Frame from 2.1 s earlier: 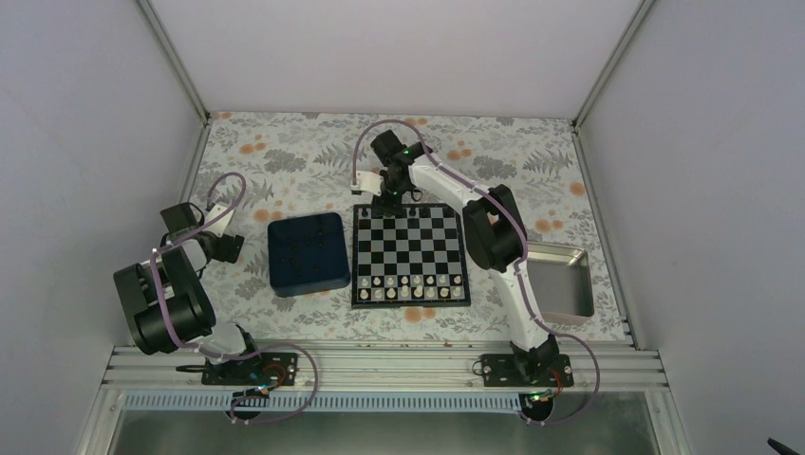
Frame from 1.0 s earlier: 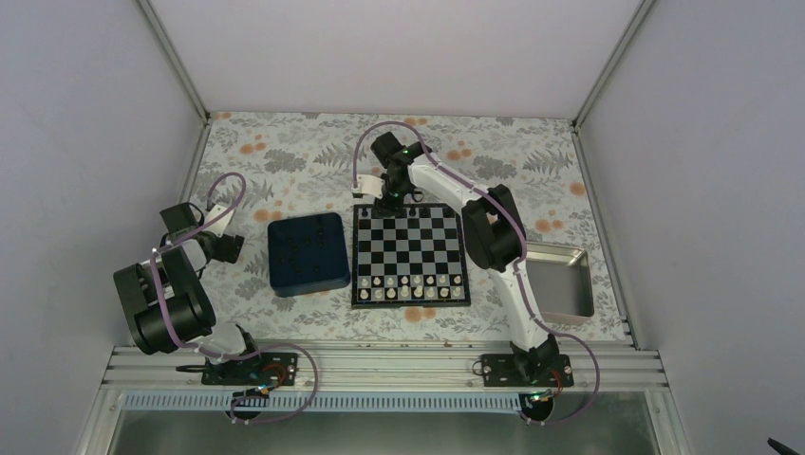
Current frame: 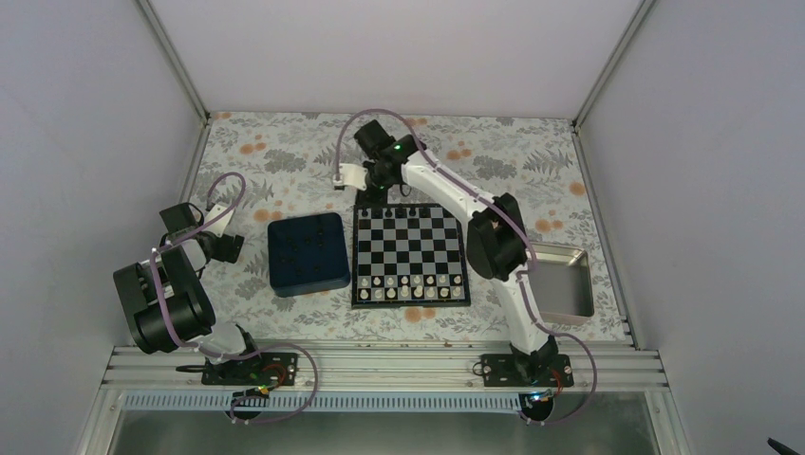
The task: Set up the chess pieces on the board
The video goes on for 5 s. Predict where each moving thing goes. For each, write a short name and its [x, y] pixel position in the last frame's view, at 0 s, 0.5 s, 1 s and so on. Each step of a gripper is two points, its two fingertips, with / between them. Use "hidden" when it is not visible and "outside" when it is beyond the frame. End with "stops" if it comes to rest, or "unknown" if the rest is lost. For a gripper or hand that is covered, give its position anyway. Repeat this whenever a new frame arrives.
robot's right gripper: [358, 208]/[360, 192] [325, 233]/[323, 218] [322, 234]/[321, 223] [322, 233]/[321, 222] [321, 232]/[320, 220] [321, 234]/[321, 224] [323, 230]/[323, 227] [334, 190]/[335, 186] [434, 178]/[436, 176] [439, 201]/[440, 199] [436, 209]/[437, 206]

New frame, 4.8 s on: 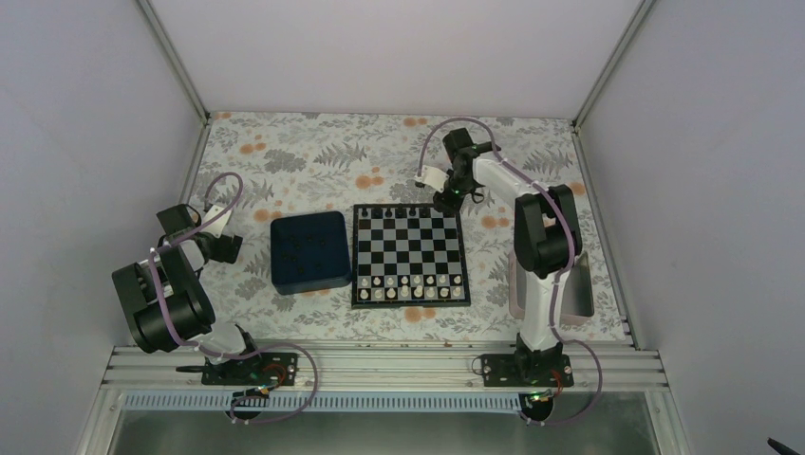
robot's right gripper: [438, 208]/[439, 206] [435, 208]/[436, 206] [434, 211]/[436, 208] [434, 202]/[438, 193] [349, 196]/[350, 182] [321, 236]/[322, 224] [321, 241]/[321, 228] [322, 240]/[322, 237] [324, 218]/[324, 216] [363, 211]/[363, 209] [367, 228]/[367, 226]

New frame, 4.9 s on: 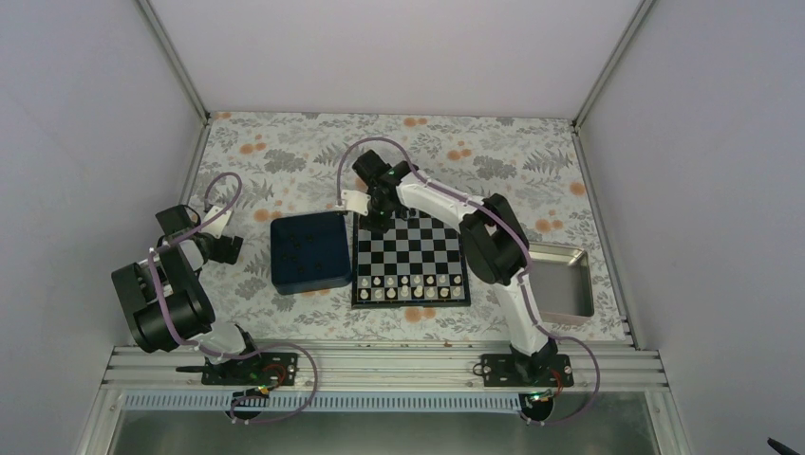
robot's right gripper: [366, 226]/[367, 224] [367, 224]/[368, 222] [367, 222]/[368, 220] [367, 223]/[368, 220] [366, 226]/[368, 218] [320, 220]/[321, 206] [311, 248]/[311, 231] stops

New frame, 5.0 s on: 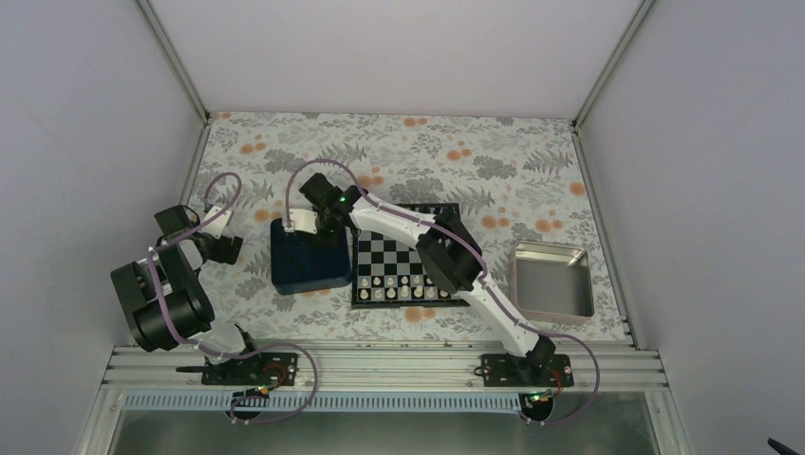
robot's right gripper: [312, 244]/[313, 231] [310, 238]/[310, 235] [337, 205]/[338, 202] [374, 218]/[374, 216] [386, 225]/[386, 222] [380, 222]/[380, 220] [378, 222]/[379, 219] [378, 223]/[379, 220] [379, 224]/[379, 221] [379, 226]/[381, 219] [350, 203]/[352, 190]

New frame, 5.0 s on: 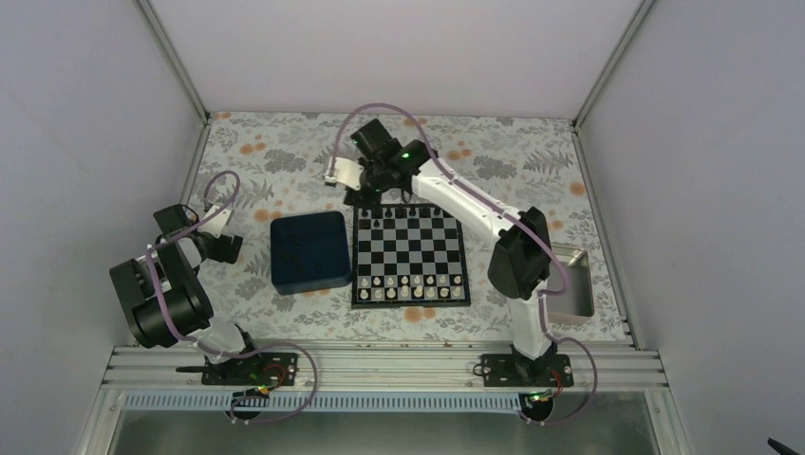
black pawn: [308, 249] [308, 249] [308, 249] hidden hidden hidden hidden hidden hidden hidden [389, 224]
robot's right gripper: [346, 203]/[348, 190] [308, 247]/[310, 228] [298, 248]/[300, 226] [297, 252]/[299, 233] [296, 250]/[297, 240] [296, 245]/[296, 243] [317, 209]/[317, 207] [386, 212]/[387, 210] [388, 227]/[389, 225] [388, 222]/[389, 220] [388, 219]/[389, 218]

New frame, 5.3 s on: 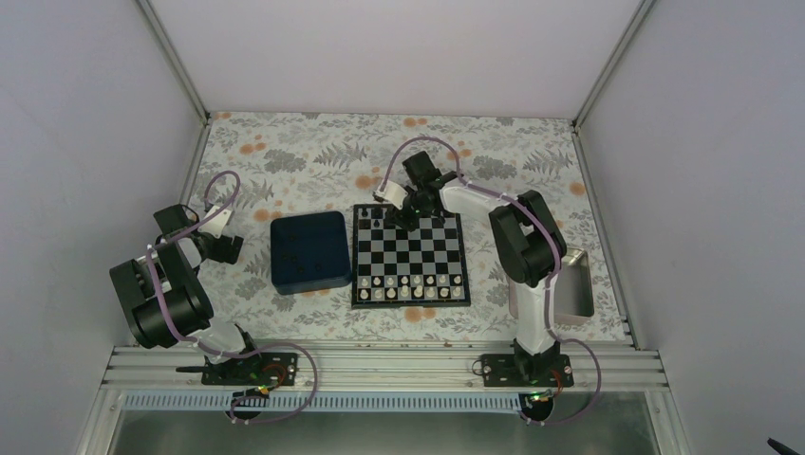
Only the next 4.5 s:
robot's right gripper: [388, 221]/[389, 218] [386, 220]/[389, 212] [319, 207]/[322, 190] [304, 258]/[305, 241] [295, 260]/[296, 247] [294, 261]/[295, 249] [293, 258]/[293, 253] [299, 246]/[299, 244] [379, 190]/[380, 188] [397, 215]/[398, 214]

